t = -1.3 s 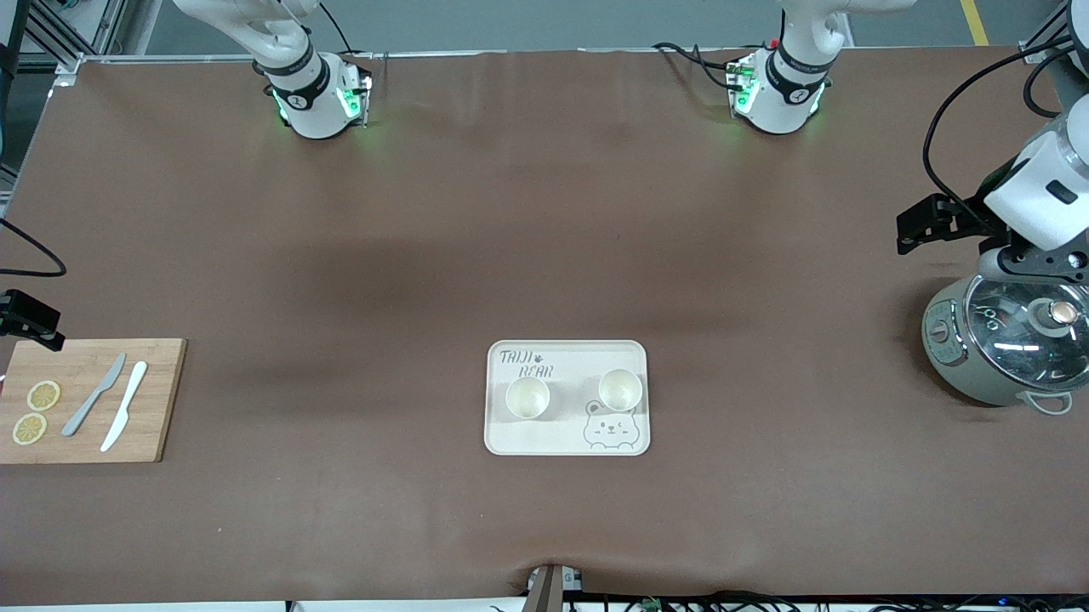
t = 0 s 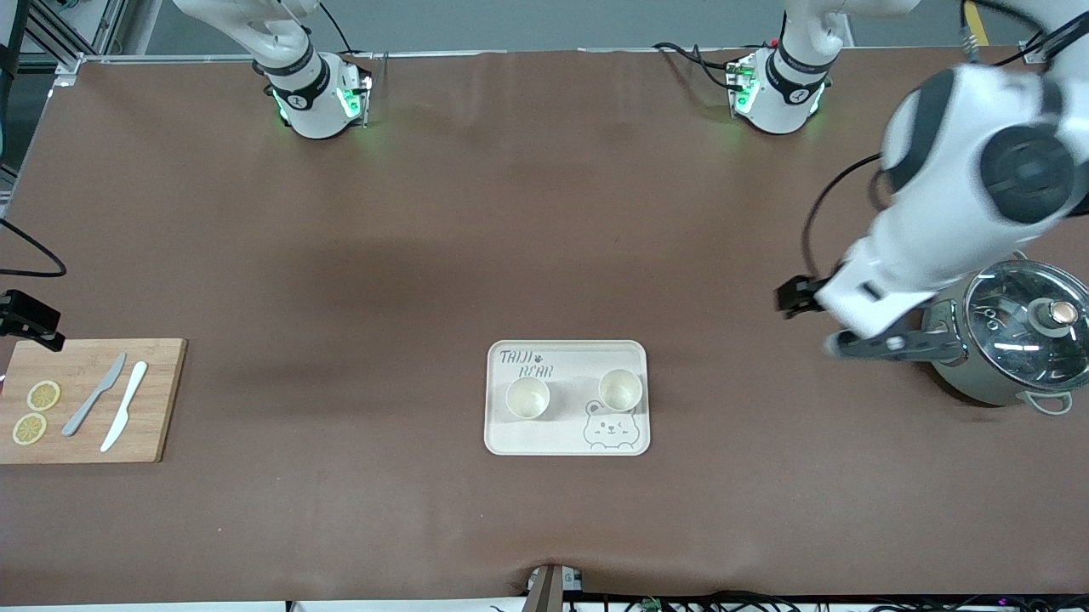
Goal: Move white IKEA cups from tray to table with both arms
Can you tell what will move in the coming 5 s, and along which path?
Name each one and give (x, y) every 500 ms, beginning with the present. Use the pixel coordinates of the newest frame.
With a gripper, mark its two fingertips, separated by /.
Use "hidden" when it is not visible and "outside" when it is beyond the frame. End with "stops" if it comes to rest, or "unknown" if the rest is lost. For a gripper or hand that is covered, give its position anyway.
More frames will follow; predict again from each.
robot's left gripper: (786, 313)/(853, 314) (684, 354)/(742, 357) (655, 376)/(708, 380) (647, 396)/(697, 401) (639, 407)/(688, 410) (631, 396)/(680, 400) (614, 387)/(662, 389) (618, 390)/(666, 392) (616, 392)/(663, 395) (617, 395)/(660, 397) (630, 394)/(639, 395)

